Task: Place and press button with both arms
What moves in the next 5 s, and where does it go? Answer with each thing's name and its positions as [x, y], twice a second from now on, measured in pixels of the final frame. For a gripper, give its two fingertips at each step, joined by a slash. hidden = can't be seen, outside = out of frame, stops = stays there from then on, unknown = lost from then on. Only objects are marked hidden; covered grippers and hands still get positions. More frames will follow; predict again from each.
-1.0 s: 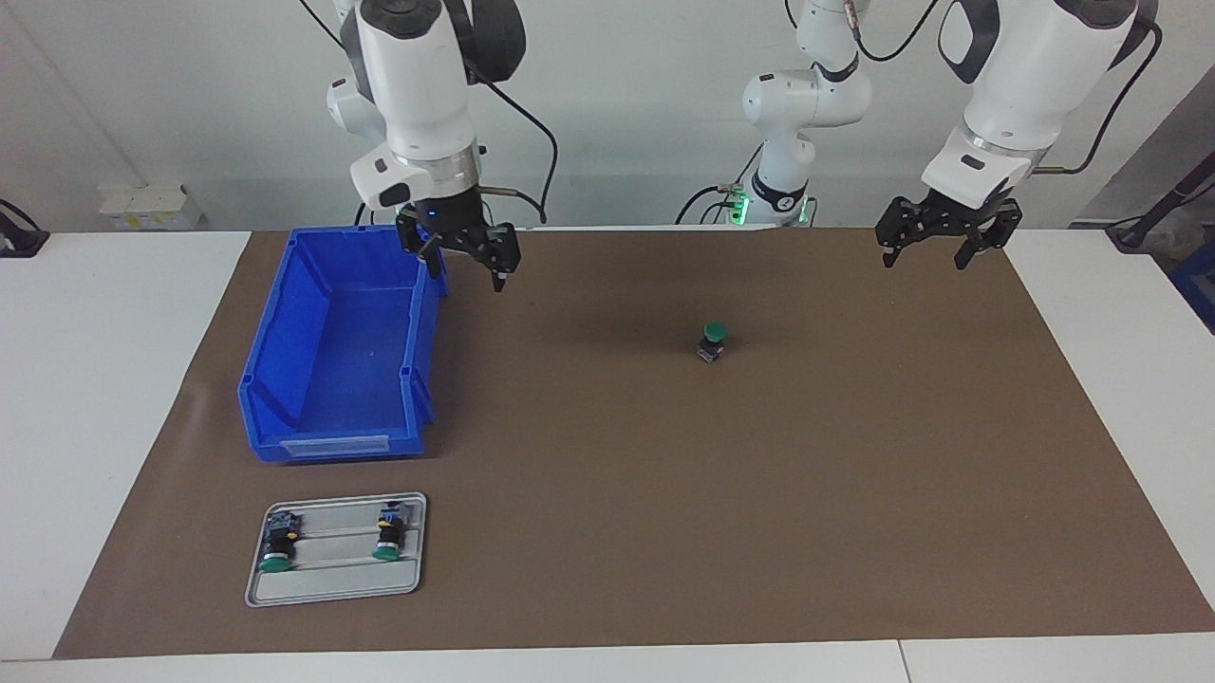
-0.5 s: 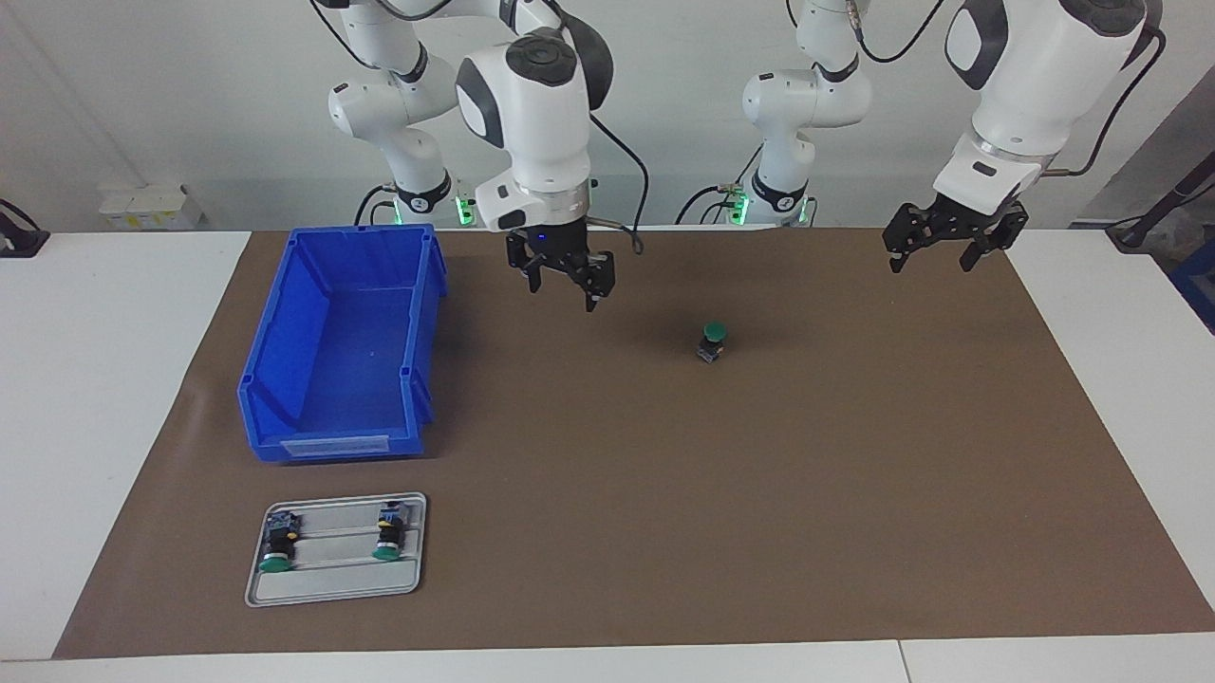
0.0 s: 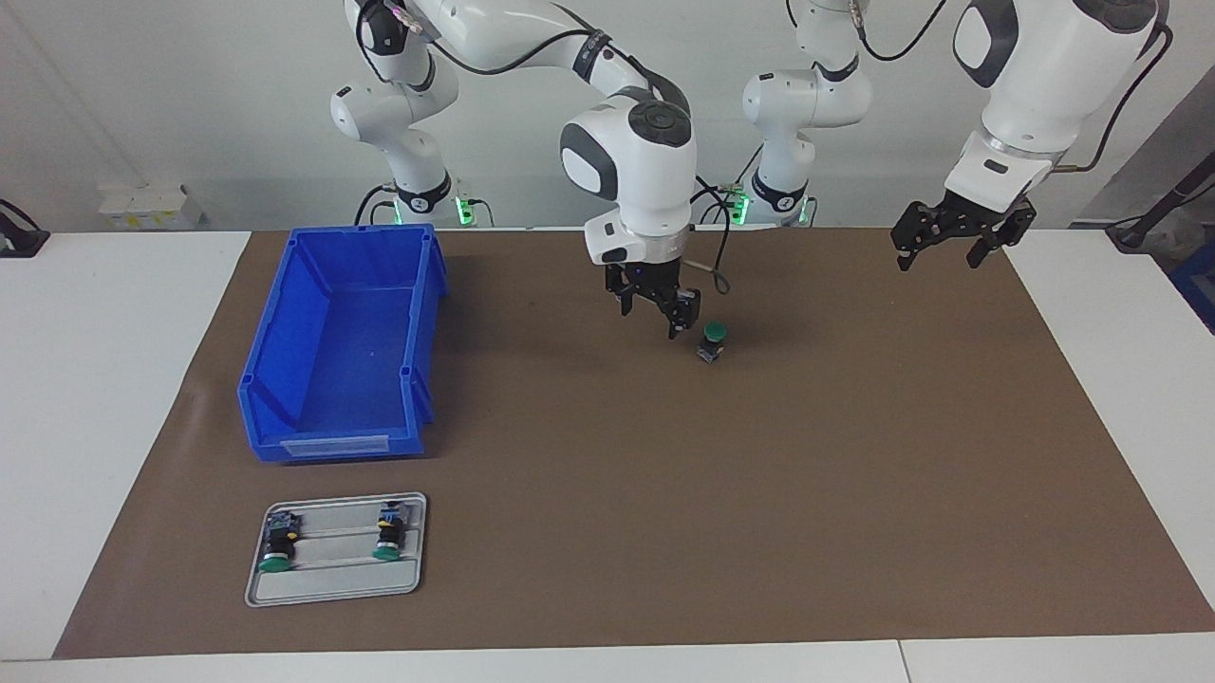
green push button: [712, 341] [712, 341] [712, 341] [712, 341] [709, 340] [707, 340] [633, 332] [533, 322] [425, 327] [339, 358] [338, 403]
robot's right gripper: [629, 314]/[672, 336] [677, 325]/[715, 348] [694, 325]/[731, 346] [693, 327]/[728, 346] [700, 331]/[721, 342] [701, 334]/[717, 343] [644, 329]/[662, 338] [537, 316]/[556, 325] [409, 314]/[431, 319] [320, 349]/[345, 350] [331, 403]/[355, 401]

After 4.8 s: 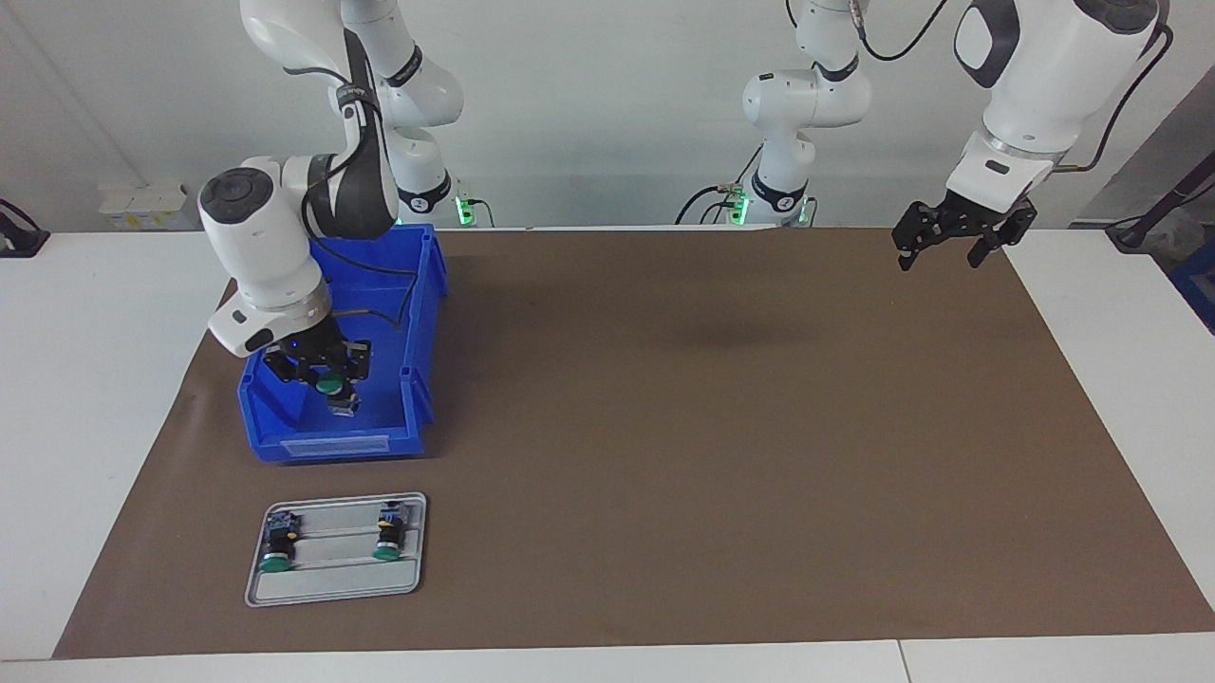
green push button: [336, 397] [342, 412] [342, 412] [353, 411] stops
robot's right gripper: [325, 389]/[349, 389] [329, 411]/[352, 409] [330, 412]/[352, 410] [330, 414]/[362, 411] [310, 406]/[364, 404] [290, 367]/[347, 373] [255, 307]/[320, 315] [258, 272]/[324, 281] [263, 268]/[329, 276] [258, 252]/[326, 260] [264, 242]/[331, 249]

